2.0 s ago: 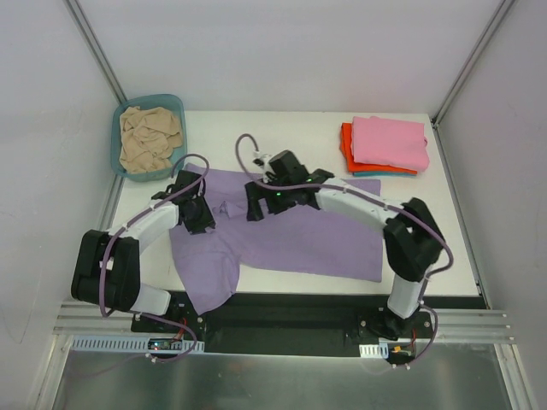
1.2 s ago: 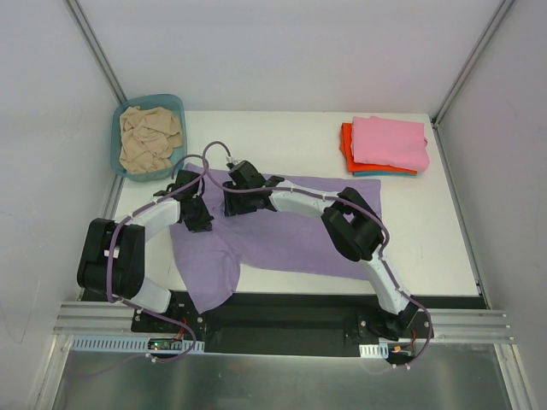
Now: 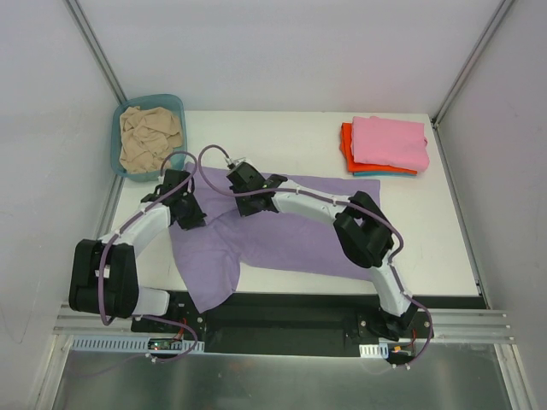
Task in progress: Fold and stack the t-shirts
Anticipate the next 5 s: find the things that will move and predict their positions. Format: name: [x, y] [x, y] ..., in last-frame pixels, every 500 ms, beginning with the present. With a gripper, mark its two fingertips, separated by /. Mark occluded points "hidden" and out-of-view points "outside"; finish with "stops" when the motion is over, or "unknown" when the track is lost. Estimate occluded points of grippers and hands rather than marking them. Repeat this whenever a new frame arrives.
robot's left gripper: [203, 223]/[203, 222] [194, 233]/[195, 232] [179, 230]/[205, 213] [199, 206]/[225, 195] [200, 206]/[226, 197] [198, 201]/[225, 195] [195, 256]/[224, 245] [194, 298]/[212, 286] [199, 303]/[209, 298] [206, 295]/[207, 295] [207, 287]/[207, 287]
robot's right gripper: [244, 211]/[244, 211] [250, 227]/[252, 226] [272, 217]/[298, 209] [335, 196]/[362, 199] [347, 201]/[373, 206] [353, 197]/[379, 201] [362, 191]/[391, 198] [360, 201]/[388, 208] [361, 201]/[389, 208] [363, 209]/[391, 218] [366, 257]/[392, 274]

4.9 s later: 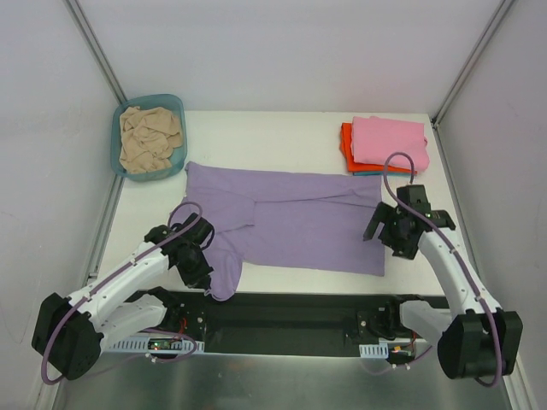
purple t-shirt: [273, 225] [273, 225] [273, 225] [273, 223] [274, 217] [276, 212] [279, 208] [281, 205] stops
robot's left gripper: [208, 287]/[209, 287] [206, 283]/[207, 283] [206, 282]/[206, 282] [207, 274]/[207, 274] [216, 246]/[217, 246] [214, 210]/[214, 209] [209, 193]/[209, 192] [206, 176]/[206, 176] [212, 158]/[213, 158] [197, 162]/[223, 153] [202, 189]/[226, 176]
robot's right gripper: [366, 239]/[393, 253] [364, 264]/[381, 278] [372, 274]/[376, 277] [374, 272]/[374, 272] [370, 239]/[370, 239] [370, 227]/[370, 227] [380, 221]/[380, 221] [382, 214]/[382, 214] [379, 209]/[379, 209] [370, 199]/[397, 210] [353, 207]/[380, 214]

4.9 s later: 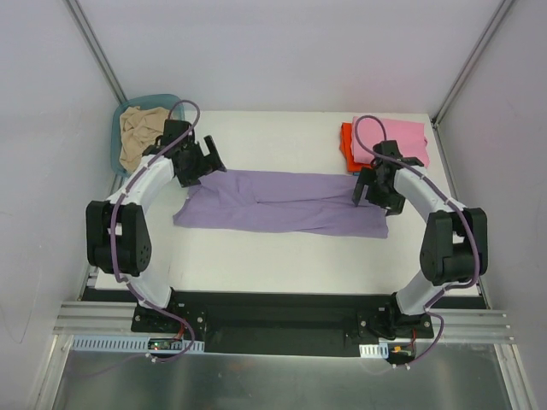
purple t-shirt: [281, 202] [281, 203] [279, 223] [286, 221] [295, 215] [290, 218] [286, 217] stops
robot's left gripper: [201, 181]/[225, 169] [206, 215]/[228, 200] [203, 208]/[225, 194] [208, 191]/[229, 176] [223, 170]/[242, 156] [257, 142]/[273, 128] [258, 139]/[275, 126] [255, 136]/[272, 124] stops
robot's right gripper: [358, 205]/[386, 213] [343, 224]/[370, 230] [323, 279]/[351, 278] [302, 217]/[330, 211] [313, 227]/[338, 229] [283, 277]/[306, 272] [297, 205]/[323, 206] [294, 168]/[311, 171] [294, 166]/[302, 167] [294, 167]/[297, 168] [297, 172]/[297, 172]

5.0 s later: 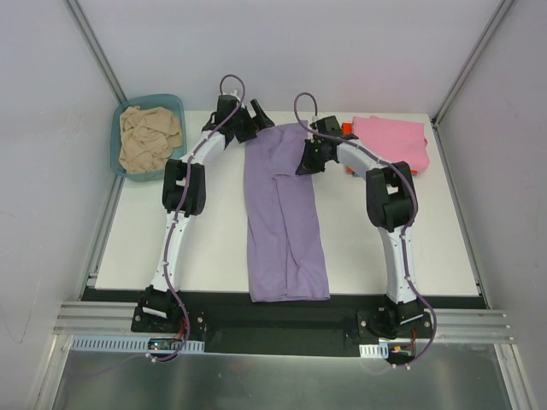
purple t-shirt: [285, 214] [285, 214] [285, 213] [285, 213] [285, 213] [285, 213] [285, 213] [285, 213] [284, 213] [282, 195] [280, 181]
robot's left gripper: [255, 134]/[272, 123] [255, 134]/[272, 123] [254, 134]/[272, 124] [247, 123]/[267, 114] [247, 243]/[273, 239] [239, 290]/[260, 285] [248, 297]/[257, 295] [256, 297]/[256, 296] [258, 294]/[258, 294] [265, 247]/[265, 247] [260, 190]/[260, 190]
robot's right gripper: [297, 173]/[297, 173] [303, 179]/[304, 179] [297, 175]/[320, 181] [331, 173]/[360, 175] [330, 237]/[355, 240] [324, 271]/[345, 275] [321, 282]/[342, 287] [321, 294]/[335, 296] [319, 295]/[320, 295] [312, 245]/[312, 245] [306, 191]/[306, 191]

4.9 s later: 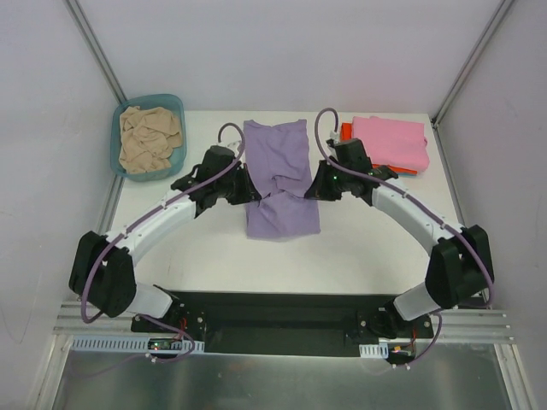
purple t-shirt: [280, 181] [280, 179] [280, 176] [280, 175] [280, 176] [280, 187] [273, 204] [268, 212] [268, 212] [271, 216] [277, 222]
robot's left gripper: [260, 196]/[260, 196] [256, 170]/[257, 169] [256, 168]/[256, 168] [242, 171]/[266, 163] [259, 196]/[284, 191] [253, 217]/[278, 209] [237, 251]/[262, 245] [222, 262]/[248, 255] [231, 267]/[241, 262] [240, 263]/[240, 263] [239, 255]/[240, 255]
robot's right gripper: [306, 196]/[306, 196] [305, 175]/[305, 175] [303, 174]/[304, 174] [297, 170]/[319, 178] [288, 201]/[310, 208] [286, 215]/[307, 221] [290, 254]/[315, 254] [299, 259]/[323, 256] [300, 263]/[312, 262] [299, 266]/[299, 266] [303, 266]/[303, 266]

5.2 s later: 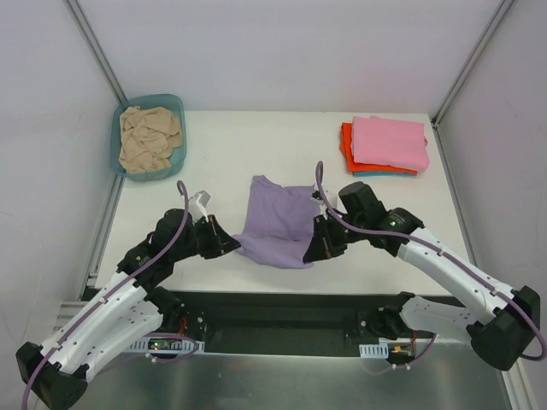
purple t-shirt: [279, 225] [281, 217] [280, 213] [279, 205] [278, 204] [277, 204] [281, 208] [290, 219] stops
robot's left gripper: [238, 243]/[239, 243] [238, 217]/[239, 217] [245, 187]/[245, 187] [252, 173]/[253, 173] [244, 165]/[269, 158] [256, 170]/[278, 162] [258, 184]/[280, 176] [253, 196]/[279, 191] [213, 207]/[241, 202] [204, 230]/[232, 223] [206, 232]/[234, 224]
robot's right gripper: [305, 260]/[305, 260] [312, 238]/[312, 238] [318, 207]/[318, 207] [319, 192]/[320, 192] [316, 181]/[336, 188] [295, 179]/[312, 186] [294, 184]/[314, 191] [315, 182]/[340, 182] [319, 187]/[344, 189] [307, 209]/[331, 210] [309, 212]/[320, 212]

